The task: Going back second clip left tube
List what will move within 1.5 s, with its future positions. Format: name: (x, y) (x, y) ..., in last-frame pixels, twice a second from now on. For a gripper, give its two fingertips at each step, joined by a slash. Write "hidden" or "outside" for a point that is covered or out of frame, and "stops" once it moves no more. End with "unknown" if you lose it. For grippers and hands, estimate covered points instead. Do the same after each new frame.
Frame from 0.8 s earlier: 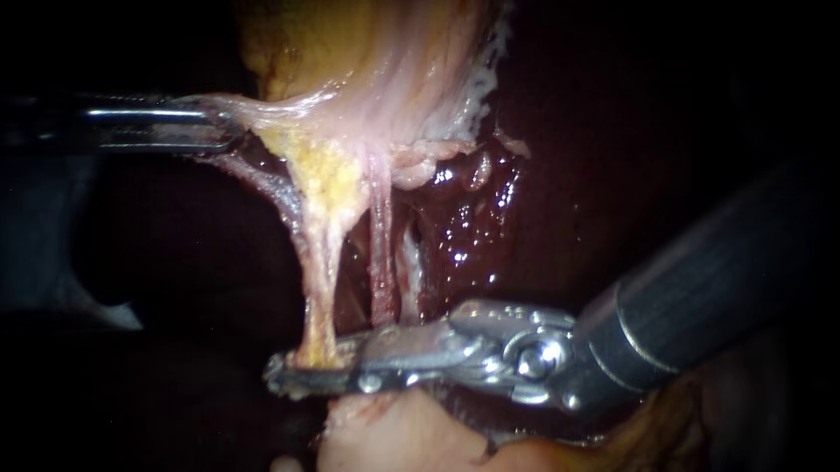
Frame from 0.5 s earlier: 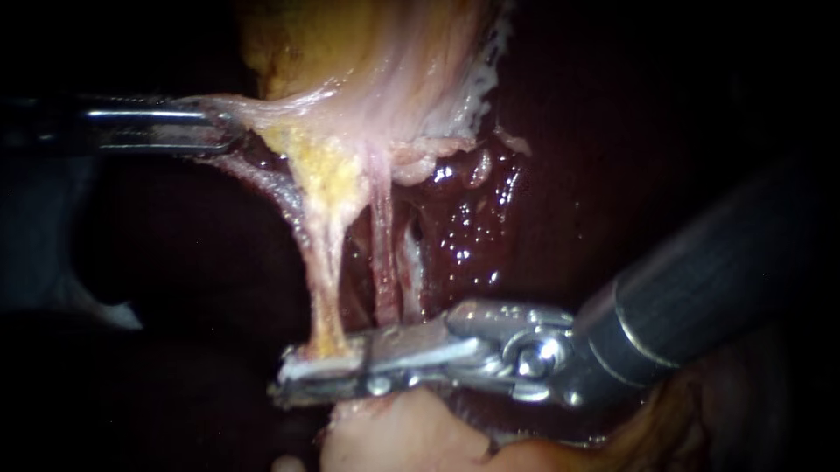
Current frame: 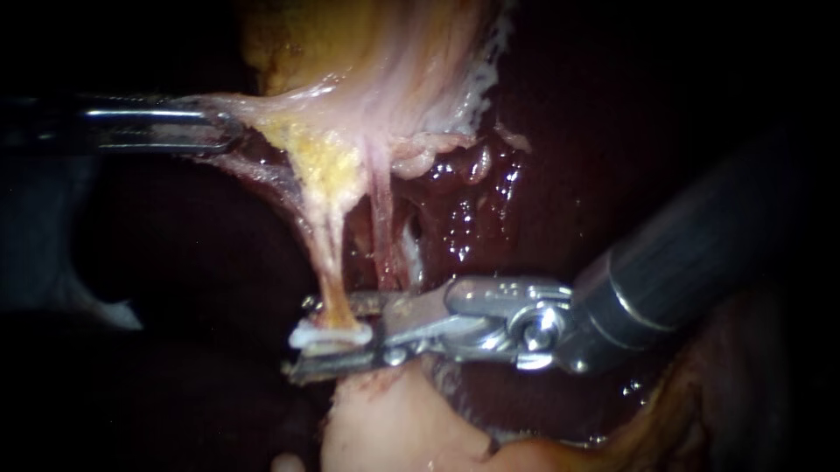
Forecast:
right gripper: (306, 305)/(290, 375) (361, 281)/(353, 357) (435, 252)/(430, 333) (509, 224)/(507, 309)

